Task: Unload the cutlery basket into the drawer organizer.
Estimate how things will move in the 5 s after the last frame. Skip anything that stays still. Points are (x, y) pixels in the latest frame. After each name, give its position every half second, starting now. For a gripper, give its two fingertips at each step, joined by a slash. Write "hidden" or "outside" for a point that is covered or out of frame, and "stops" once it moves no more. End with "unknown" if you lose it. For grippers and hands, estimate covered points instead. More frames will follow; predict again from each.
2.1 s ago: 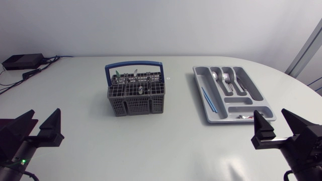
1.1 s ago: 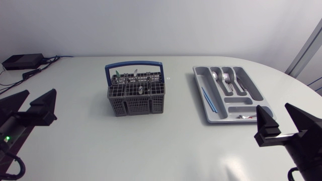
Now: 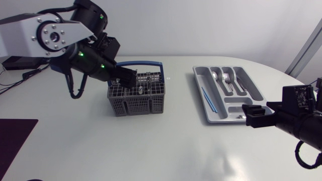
small metal spoon: (141, 96) hidden hidden hidden hidden hidden (138, 87) (136, 78) (149, 76) (172, 99) (188, 114)
robot's left gripper: (116, 83)/(136, 89) (133, 88)/(146, 93) (137, 91)/(143, 93) (141, 94)/(144, 95) (144, 93)/(145, 93) (142, 92)/(143, 92) (140, 86)/(141, 86) (138, 75)/(138, 75) (148, 73)/(149, 73) (171, 106)/(171, 106) (186, 116)/(186, 116)
robot's right gripper: (240, 107)/(266, 105) (231, 116)/(254, 107) (230, 114)/(253, 105) (230, 114)/(253, 105) (230, 115)/(253, 105) (229, 115)/(253, 105) (229, 115)/(253, 106) (230, 114)/(253, 105) (226, 118)/(249, 104) (206, 128)/(221, 102) (194, 138)/(200, 109)

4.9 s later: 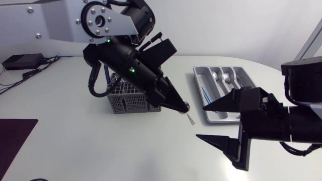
small metal spoon: (188, 113) (188, 116) (189, 117) (190, 117) (190, 118) (189, 119) (189, 119) (206, 114) (236, 107) (247, 112) (249, 115)
robot's left gripper: (185, 116)/(186, 116) (186, 119)/(186, 119) (187, 117)/(187, 118) (187, 118)/(187, 118) (187, 120)/(187, 121) (186, 122)/(186, 122) (186, 117)/(187, 120) (174, 74)/(180, 77) (147, 76)/(159, 81) (135, 82)/(148, 88) (134, 86)/(147, 92)
robot's right gripper: (195, 138)/(203, 110) (192, 132)/(195, 110) (191, 124)/(192, 114) (189, 127)/(189, 118) (187, 127)/(187, 121) (186, 125)/(186, 124) (187, 124)/(187, 124) (199, 119)/(199, 119) (232, 110)/(232, 110) (247, 113)/(247, 113) (251, 116)/(251, 116)

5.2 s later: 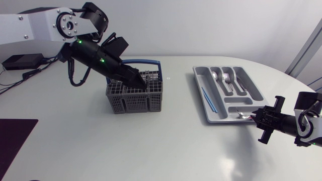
white plastic spoon: hidden hidden (134, 77) (134, 77) (134, 77) (134, 77) (134, 78) (135, 78) (135, 78) (137, 80) (140, 83)
green plastic spoon: hidden hidden (119, 77) (119, 77) (119, 77) (119, 77) (120, 75) (121, 74) (121, 74) (126, 74) (134, 74)
robot's left gripper: (134, 86)/(147, 93) (130, 88)/(144, 95) (108, 94)/(121, 102) (100, 92)/(103, 94) (101, 88)/(102, 89) (106, 86)/(107, 86) (110, 84)/(110, 84) (113, 81)/(114, 81) (101, 85)/(102, 85) (98, 99)/(98, 99) (108, 91)/(109, 91)
robot's right gripper: (250, 118)/(252, 114) (252, 120)/(260, 103) (210, 96)/(218, 82) (181, 81)/(183, 79) (167, 67)/(168, 67) (159, 64)/(160, 63) (154, 79)/(155, 79) (142, 93)/(143, 93) (158, 83)/(159, 82) (148, 77)/(149, 77) (139, 91)/(140, 90)

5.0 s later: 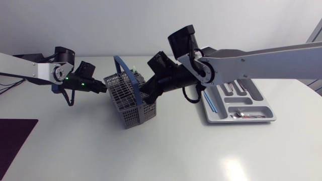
grey cutlery basket with blue handle: (131, 96) (133, 96) (134, 96) (136, 99) (136, 99) (136, 99) (136, 99) (135, 98) (133, 97) (130, 98) (127, 103)
white plastic spoon: (140, 83) (143, 85) (145, 85) (151, 93) (152, 93) (152, 93) (152, 93) (151, 93) (147, 94) (142, 96) (133, 106)
green plastic spoon: (134, 74) (140, 75) (141, 75) (158, 82) (158, 82) (158, 82) (158, 82) (158, 82) (156, 83) (154, 87) (152, 100)
robot's left gripper: (108, 91)/(109, 91) (111, 87)/(112, 87) (113, 83)/(114, 83) (130, 80)/(130, 80) (110, 80)/(110, 81) (114, 86)/(114, 86) (136, 96)/(136, 97) (130, 104)/(131, 105) (111, 111)/(111, 111) (99, 108)/(99, 108) (97, 109)/(98, 109)
robot's right gripper: (139, 91)/(140, 90) (156, 94)/(156, 93) (158, 102)/(159, 101) (149, 112)/(149, 111) (170, 92)/(170, 92) (170, 85)/(171, 85) (171, 85)/(171, 85) (168, 80)/(169, 80) (164, 75)/(164, 75) (156, 81)/(156, 81) (155, 100)/(156, 99)

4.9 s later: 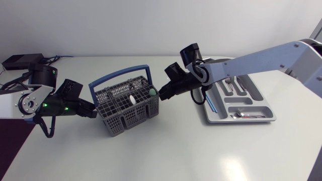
white plastic spoon: (133, 105) (129, 111) (129, 111) (130, 110) (130, 110) (130, 110) (129, 107) (126, 98) (122, 91) (145, 100) (168, 123)
green plastic spoon: (152, 97) (152, 112) (152, 112) (152, 112) (152, 112) (152, 112) (151, 111) (149, 112) (148, 112) (148, 112) hidden
robot's left gripper: (98, 110)/(99, 110) (104, 101)/(105, 101) (90, 85)/(91, 86) (119, 102)/(124, 105) (125, 102)/(134, 107) (128, 108)/(131, 109) (130, 105)/(131, 105) (124, 99)/(124, 99) (121, 90)/(122, 90) (143, 99)/(143, 99) (165, 123)/(165, 123)
robot's right gripper: (155, 96)/(156, 95) (159, 112)/(160, 112) (173, 96)/(174, 96) (179, 105)/(188, 98) (182, 111)/(194, 101) (184, 113)/(197, 102) (185, 117)/(199, 105) (186, 116)/(199, 104) (185, 117)/(198, 100) (181, 137)/(189, 111) (179, 143)/(181, 116)

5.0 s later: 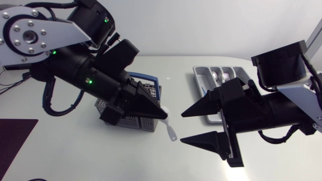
white plastic spoon: (168, 123) (171, 123) (175, 123) (177, 124) (193, 120) (230, 109) (252, 110) (251, 112) (244, 115) stops
robot's left gripper: (165, 123)/(165, 123) (174, 120)/(174, 120) (175, 118)/(175, 119) (175, 119)/(175, 119) (163, 91)/(168, 100) (140, 97)/(150, 111) (139, 103)/(147, 120) (137, 104)/(145, 122) (133, 106)/(141, 125) (132, 108)/(140, 127) (130, 102)/(147, 118)
robot's right gripper: (179, 143)/(181, 116) (177, 135)/(178, 119) (176, 128)/(176, 124) (176, 128)/(176, 128) (189, 126)/(189, 126) (233, 115)/(233, 115) (254, 111)/(254, 111) (257, 113)/(257, 113) (248, 114)/(250, 110) (255, 113)/(264, 96) (247, 117)/(259, 98)

